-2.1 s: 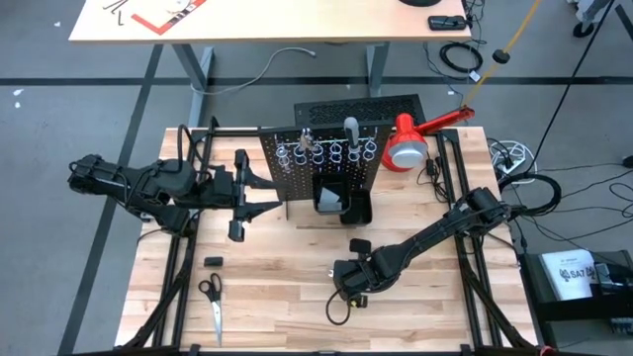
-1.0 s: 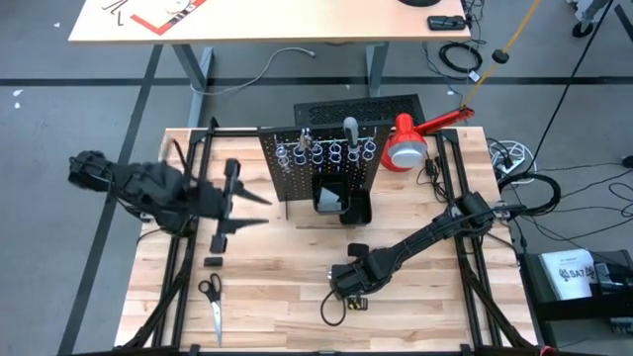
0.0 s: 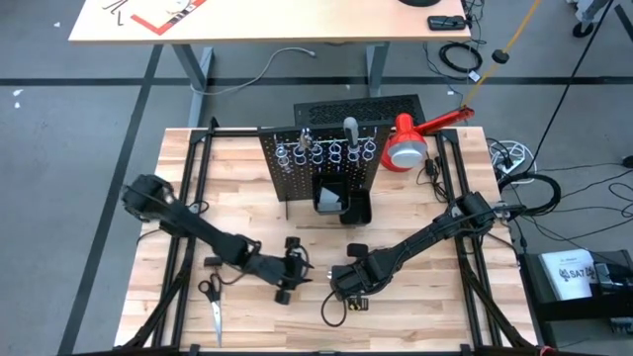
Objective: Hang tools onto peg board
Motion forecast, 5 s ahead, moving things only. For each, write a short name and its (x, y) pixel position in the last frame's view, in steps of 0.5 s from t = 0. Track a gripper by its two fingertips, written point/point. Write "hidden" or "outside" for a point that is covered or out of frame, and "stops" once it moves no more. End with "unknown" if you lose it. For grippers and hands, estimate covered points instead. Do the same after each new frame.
robot's left gripper: (314, 268)/(312, 280) (323, 271)/(322, 282) (325, 268)/(323, 279) (324, 271)/(321, 281) (323, 276)/(323, 277) (324, 276)/(324, 276) (327, 273)/(327, 273) (331, 273)/(331, 273) (334, 277)/(334, 277) (334, 277)/(334, 279) (330, 274)/(329, 281)
robot's right gripper: (350, 278)/(350, 278) (347, 278)/(347, 278) (342, 283)/(342, 283) (339, 286)/(339, 286) (337, 289)/(337, 289) (334, 284)/(334, 280) (342, 284)/(343, 275) (347, 280)/(348, 275) (348, 277)/(348, 277) (348, 281)/(348, 281) (344, 288)/(344, 288)

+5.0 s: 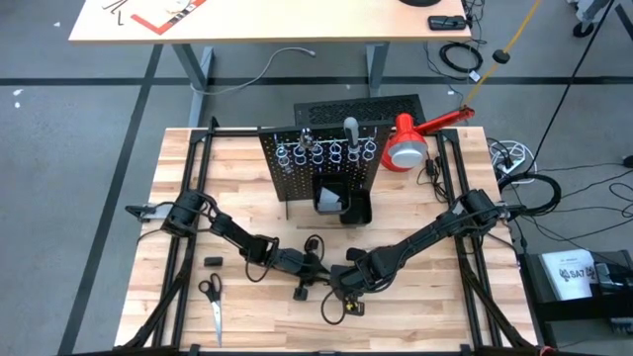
small silver wrench: (330, 280) (330, 281) (328, 280) (327, 279) (326, 278) hidden hidden hidden hidden hidden (332, 252)
robot's left gripper: (330, 274)/(329, 281) (329, 275)/(325, 285) (324, 275)/(321, 285) (323, 277)/(320, 287) (322, 270)/(320, 280) (324, 276)/(323, 278) (323, 275)/(323, 277) (324, 274)/(323, 275) (324, 273)/(324, 274) (326, 269)/(324, 277) (313, 242)/(313, 255)
robot's right gripper: (344, 288)/(344, 288) (345, 289)/(345, 289) (344, 287)/(344, 287) (342, 284)/(342, 284) (340, 281)/(340, 281) (338, 281)/(338, 281) (329, 281)/(329, 277) (333, 281)/(334, 272) (336, 276)/(336, 275) (338, 279)/(338, 278) (326, 255)/(326, 255)

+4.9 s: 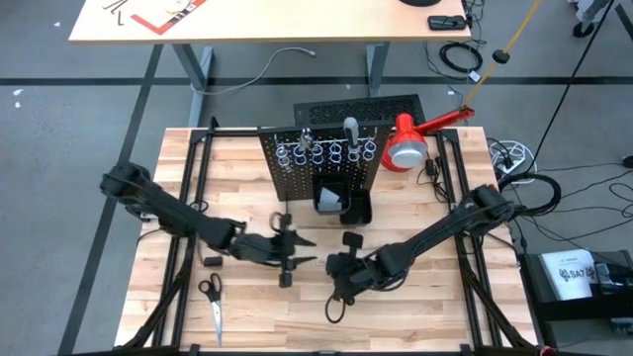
small silver wrench: (330, 263) (339, 206) (357, 158) (383, 136) (389, 127) (382, 126) (375, 129) (371, 135) (370, 143) (369, 148) (369, 153)
robot's left gripper: (317, 246)/(317, 258) (290, 221)/(293, 235) stops
robot's right gripper: (329, 264)/(329, 264) (341, 204)/(341, 203) (354, 161)/(354, 161) (388, 129)/(388, 129) (391, 133)/(391, 133) (374, 129)/(374, 129) (369, 133)/(369, 133) (367, 136)/(368, 136) (365, 142)/(367, 141) (359, 148)/(368, 142) (367, 159)/(376, 151)

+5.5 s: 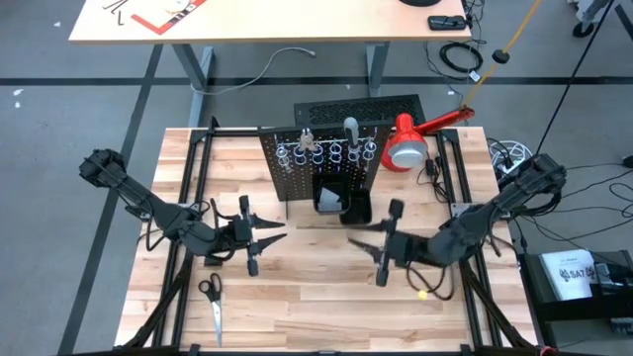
robot's left gripper: (286, 225)/(287, 235) (282, 230)/(282, 230) (274, 210)/(274, 210) (267, 200)/(267, 200) (262, 193)/(262, 193) (260, 175)/(260, 176) (261, 169)/(262, 170) stops
robot's right gripper: (348, 236)/(351, 226) (358, 235)/(358, 235) (385, 215)/(385, 215) (403, 211)/(403, 211) (408, 198)/(408, 198) (393, 173)/(397, 166) (372, 154)/(382, 144) (366, 152)/(379, 144) (372, 156)/(384, 148) (376, 152)/(387, 143) (370, 152)/(381, 144)

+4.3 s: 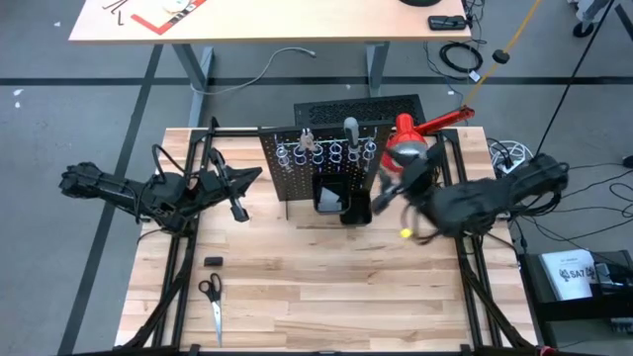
small silver wrench: (368, 158) (368, 158) (368, 158) (368, 156) (368, 151) (370, 147) (372, 138) (375, 129) (383, 135) (384, 177) (383, 218)
robot's right gripper: (370, 156)/(381, 147) (370, 152)/(381, 144) (368, 152)/(378, 143) (365, 145)/(376, 137) (369, 139)/(370, 139) (370, 134)/(370, 134) (373, 126)/(373, 126) (376, 118)/(377, 118) (387, 120)/(387, 120) (388, 171)/(388, 171) (387, 226)/(387, 226)

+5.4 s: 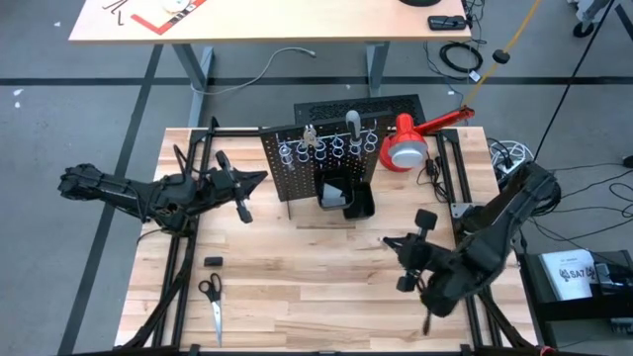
small silver wrench: (383, 241) (368, 234) (363, 236) stops
robot's left gripper: (268, 172)/(268, 173) (271, 174)/(271, 175) (272, 175)/(272, 176) (272, 175)/(272, 176) (287, 180)/(288, 181) (297, 172)/(297, 173) stops
robot's right gripper: (384, 239)/(384, 239) (379, 242)/(379, 242) (348, 226)/(349, 226) (318, 191)/(325, 179) (315, 174)/(324, 161) (313, 175)/(321, 162) (312, 168)/(321, 156) (305, 166)/(312, 152) (282, 170)/(289, 155) (269, 154)/(280, 141) (274, 149)/(286, 138)

